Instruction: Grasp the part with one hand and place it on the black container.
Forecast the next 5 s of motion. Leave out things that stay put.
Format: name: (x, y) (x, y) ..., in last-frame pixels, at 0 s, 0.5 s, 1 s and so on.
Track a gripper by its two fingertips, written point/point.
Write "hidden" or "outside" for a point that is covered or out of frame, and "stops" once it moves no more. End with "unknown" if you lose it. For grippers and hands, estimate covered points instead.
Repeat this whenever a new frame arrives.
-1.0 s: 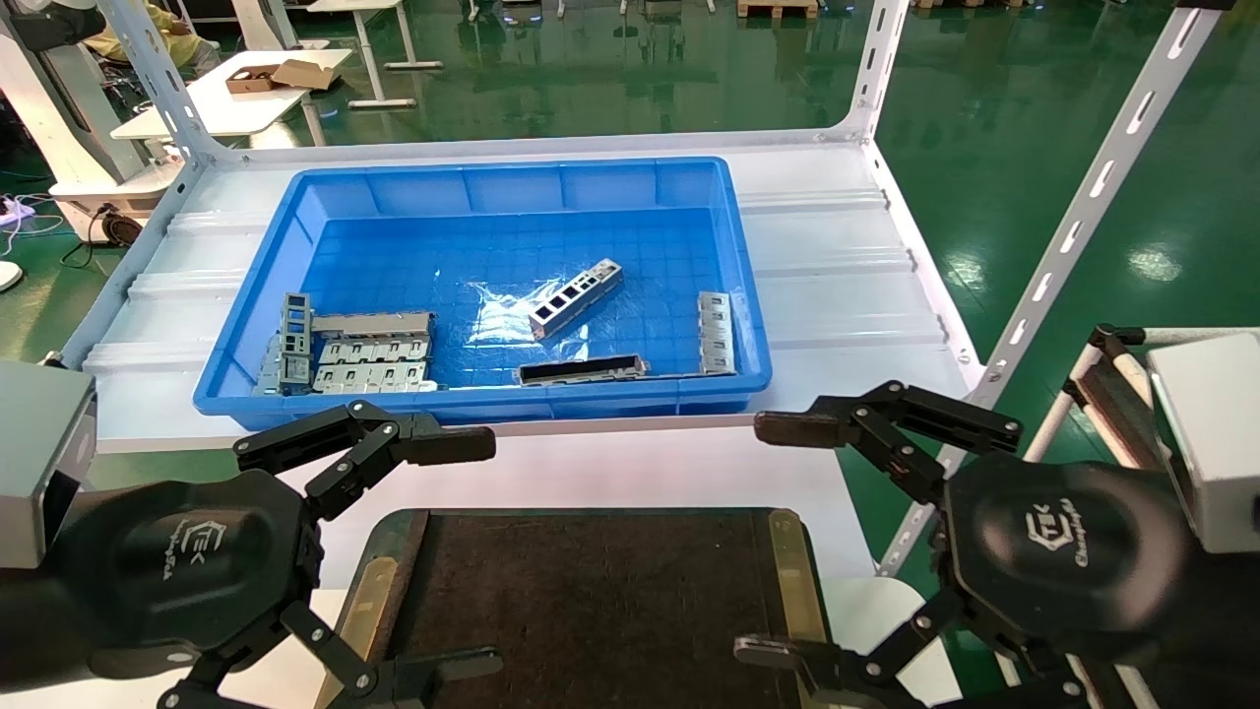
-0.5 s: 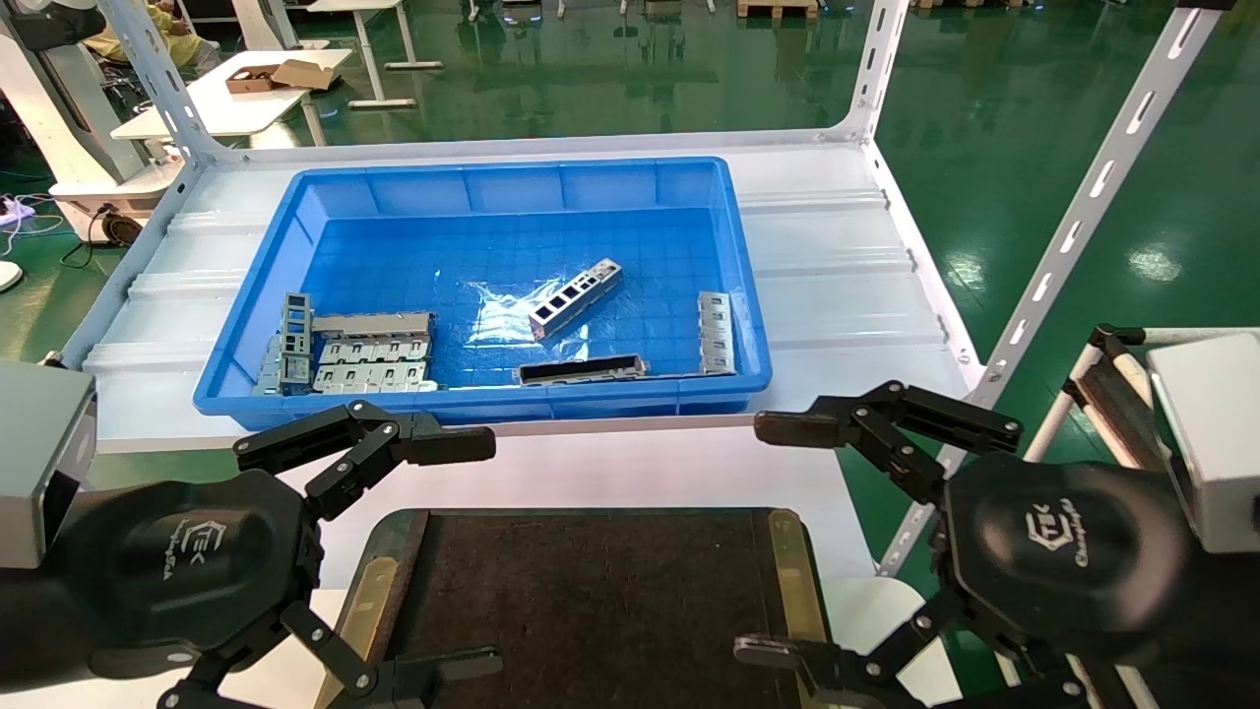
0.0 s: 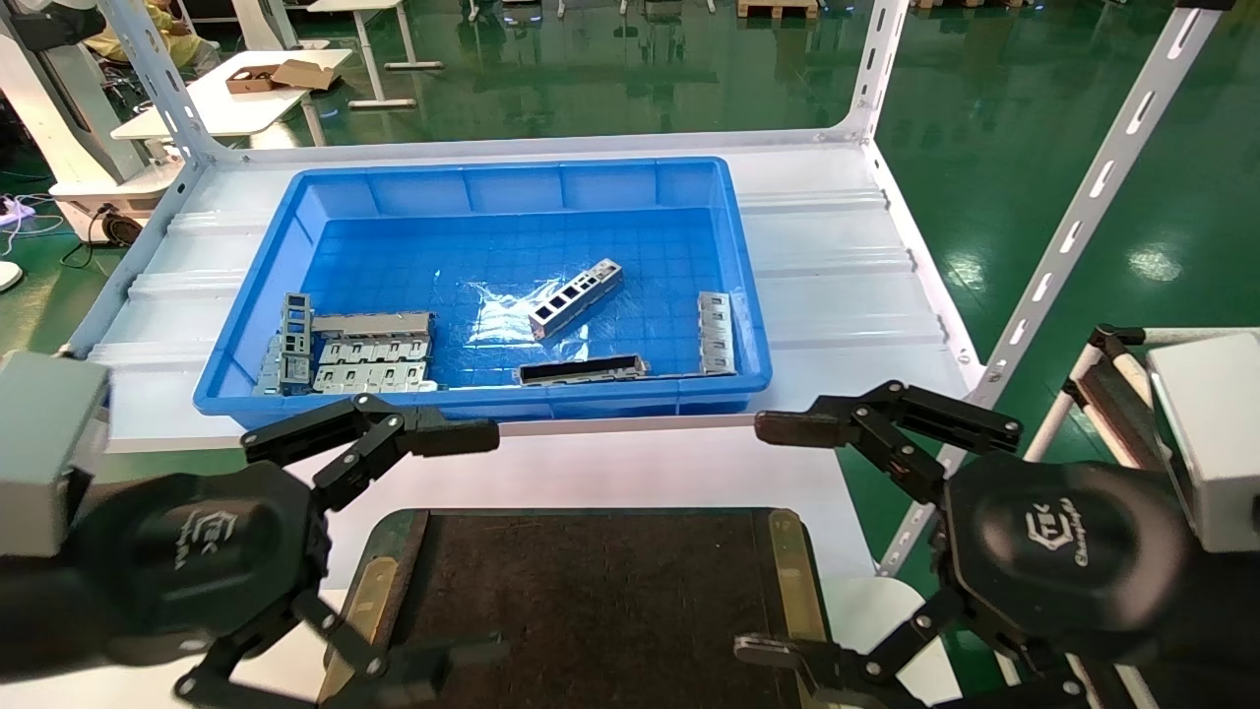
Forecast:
perforated metal bracket: (575, 297) (575, 297) (575, 297) (575, 297) (575, 297) (575, 297) (579, 287) (600, 232) (624, 213) (665, 427) (653, 544)
robot's left gripper: (481, 605)/(473, 445) (520, 442)/(484, 342) (562, 328)/(516, 262) (587, 309)/(540, 256) (576, 317)/(527, 271) (569, 321)/(524, 283) (568, 318)/(542, 297) (579, 264)/(567, 255) (597, 256)/(587, 247) (610, 423)/(604, 408) (595, 611)/(588, 595)
robot's right gripper: (756, 651)/(756, 425) (756, 651)/(756, 425) (756, 651)/(756, 425) (756, 651)/(756, 425) (755, 650)/(755, 426) (743, 631)/(745, 437) (721, 583)/(724, 470) (713, 538)/(714, 507) (712, 528)/(713, 517) stops

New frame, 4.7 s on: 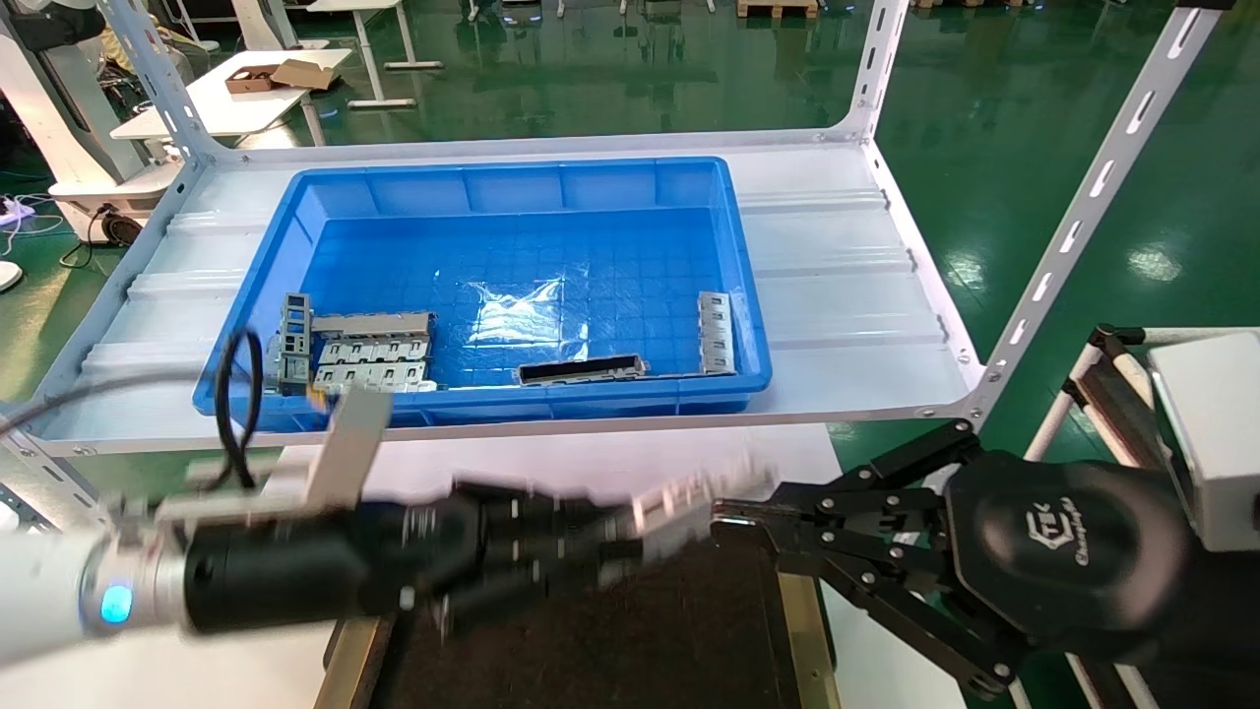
perforated metal bracket: (681, 512) (634, 565) (591, 597) (576, 572) (575, 581) (574, 592) stops
robot's left gripper: (606, 515)/(601, 497) (587, 641)/(578, 628) (573, 619)/(561, 615) (569, 597)/(556, 597) (574, 606)/(562, 608) (571, 615)/(558, 617) (579, 606)/(559, 609) (589, 581)/(546, 578) (569, 602)/(516, 575) (501, 646)/(457, 588) (456, 686)/(424, 608)
robot's right gripper: (712, 528)/(713, 517) (712, 528)/(713, 517) (712, 528)/(713, 517) (712, 528)/(713, 517) (712, 528)/(713, 517) (712, 528)/(713, 517) (713, 542)/(714, 503) (723, 590)/(726, 465) (746, 636)/(747, 434) (755, 651)/(755, 426) (756, 651)/(755, 425)

